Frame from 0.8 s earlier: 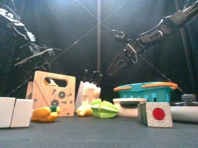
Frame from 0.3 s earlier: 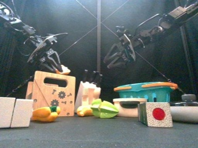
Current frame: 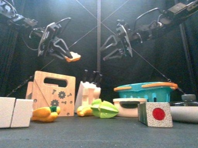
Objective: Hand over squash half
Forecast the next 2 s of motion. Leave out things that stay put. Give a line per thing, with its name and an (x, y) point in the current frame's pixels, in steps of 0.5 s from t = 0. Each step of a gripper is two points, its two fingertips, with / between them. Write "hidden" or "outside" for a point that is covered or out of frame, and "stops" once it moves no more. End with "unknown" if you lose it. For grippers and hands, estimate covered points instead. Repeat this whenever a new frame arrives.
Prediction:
orange squash half: (73, 57) (81, 41) (86, 39) (89, 37) (89, 35)
left gripper: (71, 57)/(68, 60) (79, 41)/(75, 44) (84, 39)/(81, 42) (88, 37)/(84, 40) (86, 35)/(83, 39)
right gripper: (100, 50)/(104, 59) (94, 33)/(97, 41) (92, 34)/(94, 44) (90, 33)/(93, 41) (90, 33)/(93, 38)

